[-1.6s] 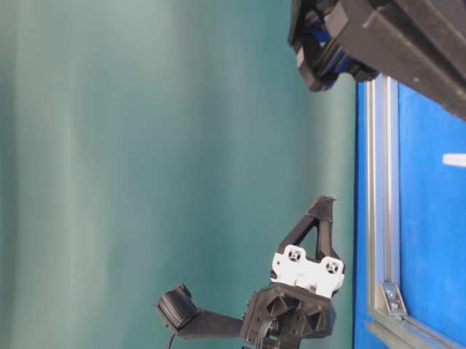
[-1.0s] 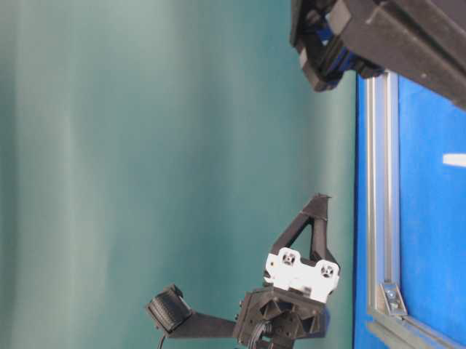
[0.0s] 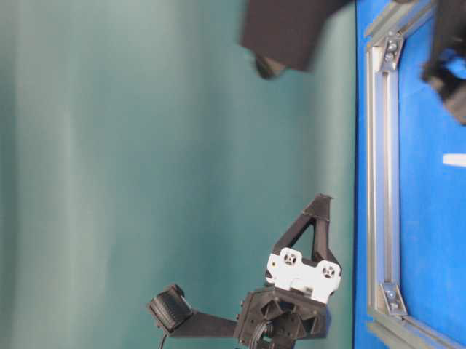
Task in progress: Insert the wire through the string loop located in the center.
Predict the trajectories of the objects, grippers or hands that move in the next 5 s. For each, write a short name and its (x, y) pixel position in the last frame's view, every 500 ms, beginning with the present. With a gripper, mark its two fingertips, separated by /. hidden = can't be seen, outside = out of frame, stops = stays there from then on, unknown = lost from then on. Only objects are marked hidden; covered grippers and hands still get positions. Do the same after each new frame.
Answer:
right gripper: outside outside outside outside (465, 140)/(465, 144) (465, 148)/(465, 152) (465, 147)/(465, 151) (465, 147)/(465, 150) (465, 145)/(465, 149) (465, 141)/(465, 145) (465, 62)/(465, 65)

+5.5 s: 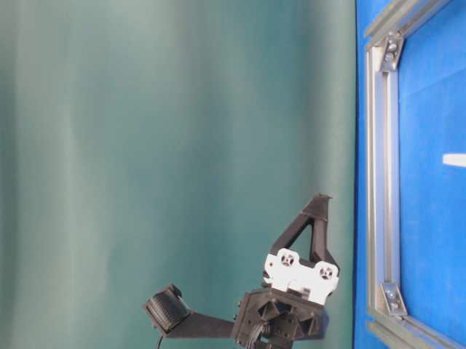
black USB cable: hidden hidden (456, 72) (455, 73) (454, 74) (454, 74) (454, 74) (456, 76) (458, 105) (458, 150) (457, 182)
right gripper: outside outside (458, 22)/(449, 26) (457, 24)/(447, 28) (456, 25)/(446, 29) (456, 25)/(446, 29) (456, 25)/(446, 29) (458, 26)/(449, 31) (462, 66)/(453, 71) (465, 129)/(456, 134) (464, 160)/(453, 164)

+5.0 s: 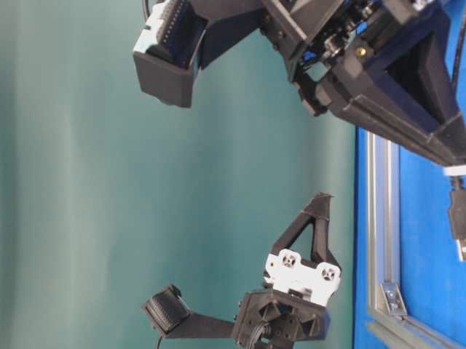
left gripper: (330, 195)/(324, 193) (330, 195)/(324, 193) (360, 199)/(351, 196) (390, 203)/(379, 199) (420, 207)/(407, 201) (436, 213)/(418, 205) (455, 221)/(429, 207) (465, 227)/(441, 210) (465, 231)/(453, 215) stops

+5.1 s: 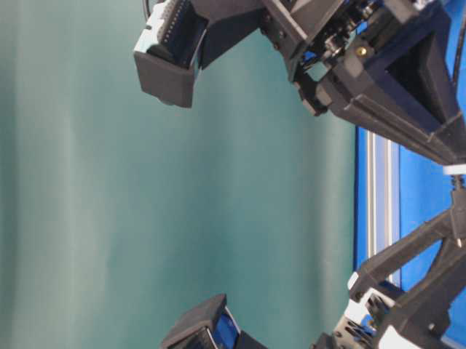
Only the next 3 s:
left gripper: (465, 228)/(454, 214) (465, 220)/(458, 216) (465, 217)/(459, 215) (465, 230)/(464, 227) outside outside outside
right gripper: (464, 160)/(453, 164) (465, 159)/(454, 163) (465, 156)/(455, 161) (465, 131)/(452, 156) (465, 118)/(448, 149) (465, 111)/(445, 143) (465, 103)/(441, 137)

